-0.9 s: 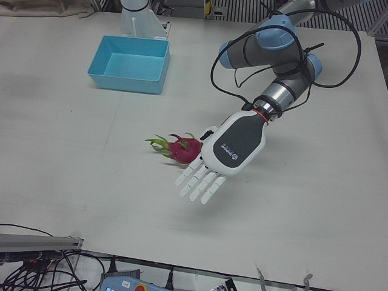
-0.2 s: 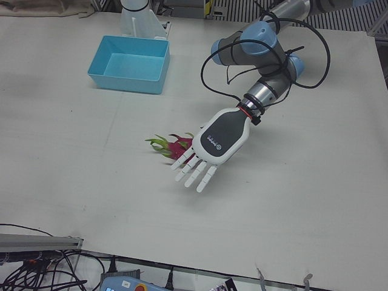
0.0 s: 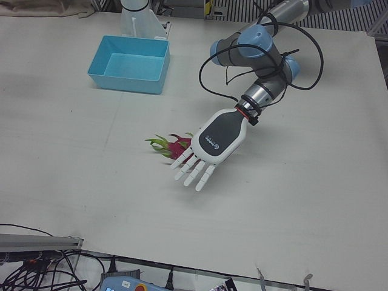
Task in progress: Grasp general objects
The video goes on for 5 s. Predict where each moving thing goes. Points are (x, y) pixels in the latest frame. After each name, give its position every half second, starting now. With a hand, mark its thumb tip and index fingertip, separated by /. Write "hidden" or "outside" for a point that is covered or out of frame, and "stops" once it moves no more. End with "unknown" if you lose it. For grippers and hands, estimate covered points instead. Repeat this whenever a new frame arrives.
pink dragon fruit: (180, 149) (180, 149) (180, 149) (180, 149) (180, 145) (180, 142) (179, 141) (168, 127) (157, 111) (152, 89) (147, 66)
white five-fingered robot hand: (199, 139)/(172, 167) (194, 140)/(168, 166) (197, 142)/(172, 170) (199, 143)/(176, 173) (198, 139)/(180, 164) (198, 135)/(183, 157) (196, 135)/(183, 156) (187, 119)/(173, 142) (177, 102)/(163, 125) (172, 80)/(157, 104) (167, 59)/(151, 82)

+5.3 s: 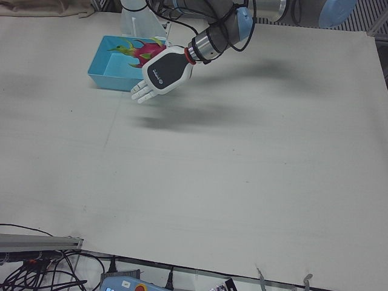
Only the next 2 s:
pink dragon fruit: (145, 53) (133, 40) (121, 27) (120, 37) (123, 54)
white five-fingered robot hand: (164, 47)/(147, 70) (152, 36)/(135, 56) (140, 24)/(122, 43) (136, 23)/(110, 48) (133, 26)/(97, 58)

